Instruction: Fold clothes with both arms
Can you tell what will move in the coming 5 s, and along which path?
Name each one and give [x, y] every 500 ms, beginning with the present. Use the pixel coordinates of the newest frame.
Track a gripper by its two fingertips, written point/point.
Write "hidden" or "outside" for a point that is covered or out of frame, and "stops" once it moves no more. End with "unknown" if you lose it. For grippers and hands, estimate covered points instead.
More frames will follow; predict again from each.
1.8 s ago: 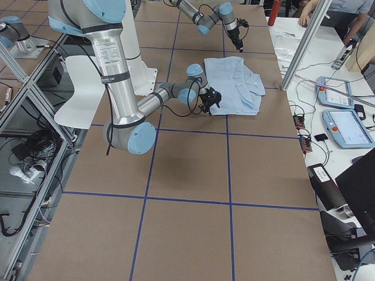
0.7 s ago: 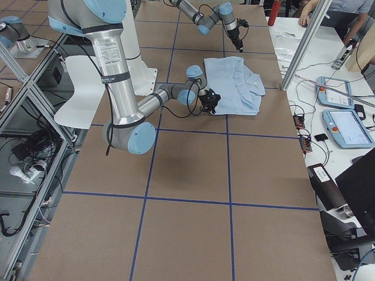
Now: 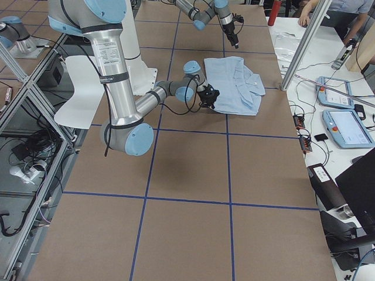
light blue shirt: [233, 86] [220, 89] [208, 92] [195, 95] [195, 95] [195, 95] [195, 95] [195, 95] [195, 95] [200, 92] [207, 88]
robot's left gripper: [233, 46]/[237, 48] [223, 39]/[226, 41] [213, 39]/[216, 41] [207, 44]/[211, 46] [203, 49]/[207, 52] [198, 57]/[202, 60] [197, 61]/[201, 64] [199, 64]/[203, 66] [201, 65]/[203, 66] [205, 63]/[205, 63] [226, 60]/[226, 60]
robot's right gripper: [213, 108]/[213, 108] [195, 102]/[195, 102] [163, 97]/[162, 97] [135, 100]/[133, 101] [156, 89]/[145, 95] [192, 86]/[181, 93] [205, 94]/[195, 102] [206, 97]/[196, 105] [208, 100]/[198, 108] stops

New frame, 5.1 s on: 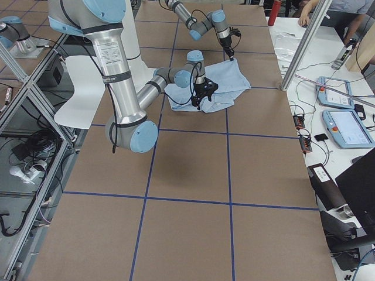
light blue shirt: [209, 87] [215, 85] stops
robot's left gripper: [231, 61]/[232, 61] [250, 65]/[250, 65] [252, 64]/[253, 66] [234, 52]/[237, 53] [228, 45]/[231, 46] stops
robot's right gripper: [210, 102]/[199, 110] [210, 100]/[200, 108] [209, 94]/[199, 102] [199, 87]/[192, 97] [188, 87]/[186, 95] [186, 88]/[188, 94] [187, 89]/[190, 94] [188, 88]/[191, 94] [192, 93]/[195, 98] [193, 99]/[197, 104] [191, 98]/[195, 103]

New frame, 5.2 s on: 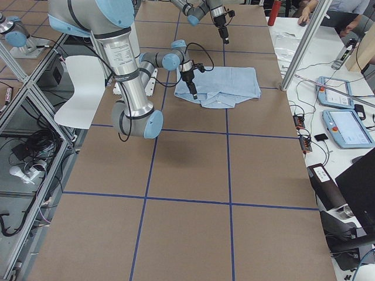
robot's left gripper: [225, 43]/[227, 44] [222, 38]/[224, 38] [222, 37]/[224, 37] [222, 37]/[224, 37] [222, 37]/[224, 37] [222, 37]/[224, 36] stops
robot's right gripper: [193, 93]/[197, 98] [199, 85]/[203, 90] [200, 86]/[204, 91] [198, 89]/[202, 94] [198, 94]/[202, 99] [195, 102]/[199, 107] [198, 95]/[201, 101] [198, 87]/[194, 95] [192, 85]/[183, 92] [188, 89]/[178, 95] [184, 91]/[174, 97]

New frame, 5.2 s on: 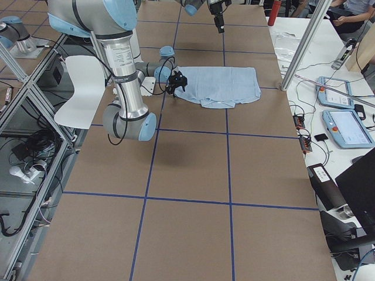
robot's left gripper: [221, 34]/[223, 33] [221, 34]/[223, 33] [221, 33]/[223, 33] [221, 33]/[223, 32] [220, 34]/[223, 33] [208, 47]/[213, 45] [188, 61]/[194, 61] [179, 66]/[185, 66] [175, 67]/[181, 68] stops
robot's right gripper: [184, 92]/[175, 97] [186, 92]/[178, 97] [186, 92]/[178, 96] [183, 93]/[181, 94] [182, 91]/[182, 92] stops

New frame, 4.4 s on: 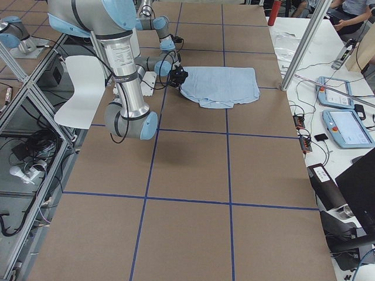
light blue shirt: [219, 86] [219, 86] [219, 86] [217, 86] [211, 85] [209, 86] [208, 87] [209, 88] [211, 88] [213, 88] [215, 88]
robot's left gripper: [175, 68]/[180, 68] [176, 68]/[180, 68] [177, 68]/[178, 68] [177, 67]/[177, 67] [171, 61]/[171, 61] [165, 53]/[166, 53] [174, 44]/[174, 44] [193, 44]/[193, 44] [212, 49]/[212, 49] [228, 59]/[228, 59] [237, 62]/[238, 61]
robot's right gripper: [181, 89]/[180, 90] [181, 89]/[181, 89] [181, 89]/[180, 89] [181, 89]/[180, 89] [176, 85]/[176, 85] [167, 77]/[167, 77] [178, 71]/[177, 71] [198, 71]/[198, 71] [212, 74]/[212, 74] [224, 81]/[224, 81] [237, 88]/[236, 88]

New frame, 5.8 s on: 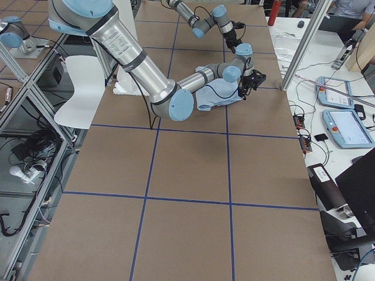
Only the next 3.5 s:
robot's left gripper: [235, 53]/[242, 53] [228, 36]/[229, 39] [225, 9]/[221, 15] outside/[216, 2] stops
robot's right gripper: [254, 92]/[245, 101] [251, 116]/[246, 128] [239, 150]/[239, 167] [218, 164]/[219, 182] [212, 166]/[213, 185] [208, 167]/[209, 186] [208, 161]/[209, 181] [206, 162]/[207, 182]

